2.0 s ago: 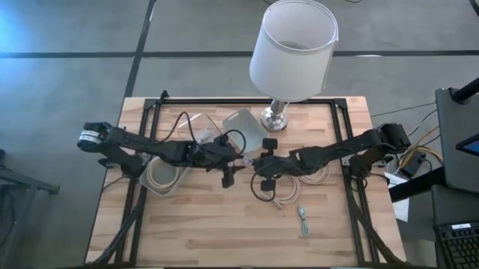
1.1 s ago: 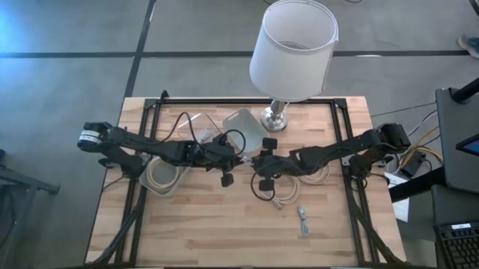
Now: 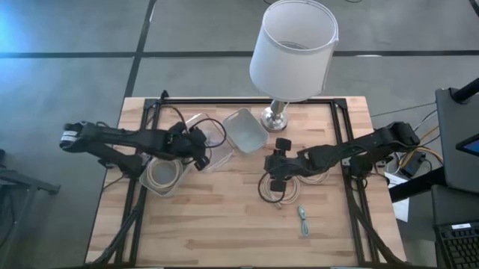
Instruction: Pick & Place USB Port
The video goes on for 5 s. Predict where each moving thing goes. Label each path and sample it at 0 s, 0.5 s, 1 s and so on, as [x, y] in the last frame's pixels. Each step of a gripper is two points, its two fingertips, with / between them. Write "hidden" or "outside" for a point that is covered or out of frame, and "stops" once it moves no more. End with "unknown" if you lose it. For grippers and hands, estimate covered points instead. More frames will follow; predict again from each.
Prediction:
small teal cable bundle: [303, 221] [303, 221] [303, 221] [303, 221] [303, 221] [303, 221] hidden hidden hidden hidden [278, 160]
robot's left gripper: [202, 141]/[203, 143] [204, 141]/[205, 142] [203, 142]/[206, 145] [200, 141]/[205, 146] [207, 139]/[211, 144] [209, 141]/[212, 146] [216, 138]/[219, 144] [218, 140]/[220, 146] [218, 141]/[221, 146] [224, 141]/[226, 147] [242, 154]/[243, 160]
robot's right gripper: [265, 167]/[266, 159] [265, 167]/[266, 159] [265, 167]/[266, 159] [265, 171]/[266, 163] [278, 189]/[281, 182] [294, 207]/[298, 202] [298, 213]/[303, 210] [301, 217]/[307, 214] [301, 215]/[302, 213] [287, 202]/[287, 202] [278, 155]/[279, 154]

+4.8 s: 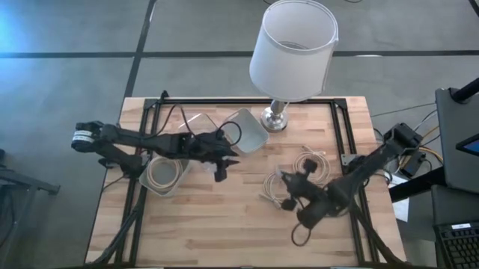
small teal cable bundle: [281, 175] [269, 146] [245, 154] [245, 151] [245, 153] [244, 154] [243, 154] [233, 151] [212, 143] hidden [215, 157]
robot's left gripper: [238, 154]/[239, 160] [242, 154]/[243, 161] [242, 154]/[243, 159] [244, 150]/[245, 156] [249, 152]/[250, 158] [251, 154]/[251, 157] [251, 159]/[251, 159] [238, 152]/[238, 153] [206, 143]/[206, 143] [209, 154]/[209, 155] [210, 156]/[211, 158]
robot's right gripper: [280, 173]/[280, 172] [268, 145]/[269, 145] [244, 153]/[244, 153] [243, 150]/[243, 150] [242, 154]/[243, 153] [243, 155]/[243, 154] [244, 158]/[245, 153] [257, 164]/[258, 157] stops

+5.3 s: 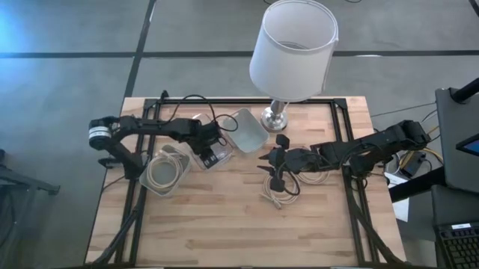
coiled beige cable: [281, 188] [281, 188] [281, 188] [281, 188] [279, 190] [280, 189] [276, 189] [266, 178] [261, 169] stops
robot's left gripper: [207, 152]/[209, 156] [210, 144]/[212, 147] [221, 146]/[223, 150] [228, 146]/[229, 150] [230, 145]/[231, 149] [230, 145]/[231, 149] [231, 145]/[232, 149] [238, 149]/[240, 153] [246, 156]/[248, 160] [247, 156]/[249, 164] [253, 159]/[254, 167]
robot's right gripper: [258, 165]/[259, 159] [271, 168]/[273, 162] [279, 171]/[281, 165] [286, 172]/[288, 167] [285, 178]/[286, 174] [285, 176]/[286, 172] [281, 176]/[281, 176] [266, 159]/[266, 159] [262, 155]/[262, 155] stops

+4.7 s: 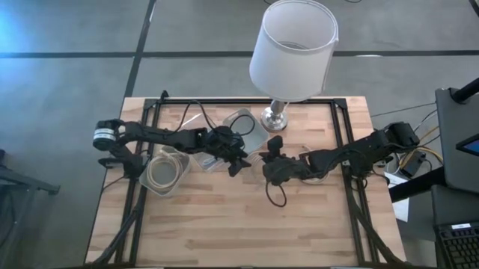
coiled beige cable: [262, 167] [261, 167] [259, 165] [257, 159] [257, 138] [254, 120] [242, 110] [232, 107] [234, 109] [239, 111] [240, 111]
grey plastic bin: [245, 131] [245, 131] [245, 131] [245, 130] [242, 123] [238, 118] stops
robot's left gripper: [249, 156]/[251, 165] [254, 158]/[255, 166] [254, 155]/[255, 160] [255, 155]/[255, 157] [260, 143]/[260, 145] [253, 129]/[254, 131] [239, 103]/[240, 105] [228, 92]/[230, 94] [238, 100]/[241, 101] [245, 109]/[250, 112] [246, 104]/[251, 108]
robot's right gripper: [260, 154]/[260, 154] [259, 154]/[259, 154] [258, 154]/[258, 153] [259, 160]/[260, 155] [282, 152]/[283, 148] stops

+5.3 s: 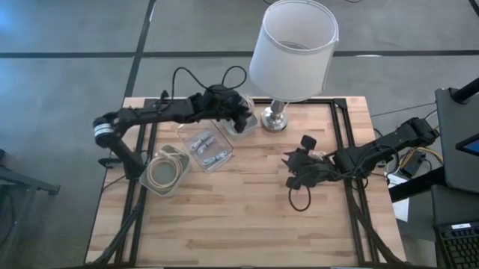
coiled beige cable: [311, 167] [311, 167] [310, 167] [309, 167] [307, 165] [294, 164] [283, 163] [281, 164] [278, 164] stops
robot's left gripper: [248, 109]/[251, 113] [247, 132]/[249, 138] [247, 135]/[248, 141] [247, 135]/[249, 141] [247, 135]/[249, 140] [249, 147]/[250, 153] [254, 173]/[251, 179] [263, 172]/[258, 182] [268, 169]/[264, 178] stops
robot's right gripper: [282, 158]/[284, 154] [288, 165]/[291, 159] [299, 176]/[303, 171] [294, 179]/[298, 173] [298, 178]/[299, 176] [284, 180]/[284, 179] [279, 179]/[279, 179] [276, 180]/[276, 179] [275, 182]/[276, 181] stops

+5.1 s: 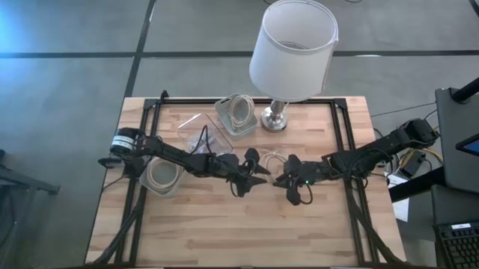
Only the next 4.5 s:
coiled beige cable: [275, 167] [273, 168] [270, 169] [269, 172] [268, 173] [263, 168] [254, 149] [236, 116] [235, 103] [242, 108]
robot's left gripper: [270, 172]/[267, 180] [271, 174]/[268, 180] [271, 174]/[268, 180] [270, 176]/[268, 179] [268, 177]/[267, 179] [261, 164]/[260, 165] [252, 144]/[253, 146] [232, 105]/[233, 106] [226, 95]/[227, 96] [240, 102]/[243, 104]
robot's right gripper: [273, 184]/[273, 183] [272, 184]/[272, 183] [271, 184]/[271, 183] [270, 183]/[270, 182] [270, 181]/[270, 175] [270, 173]/[271, 167] stops

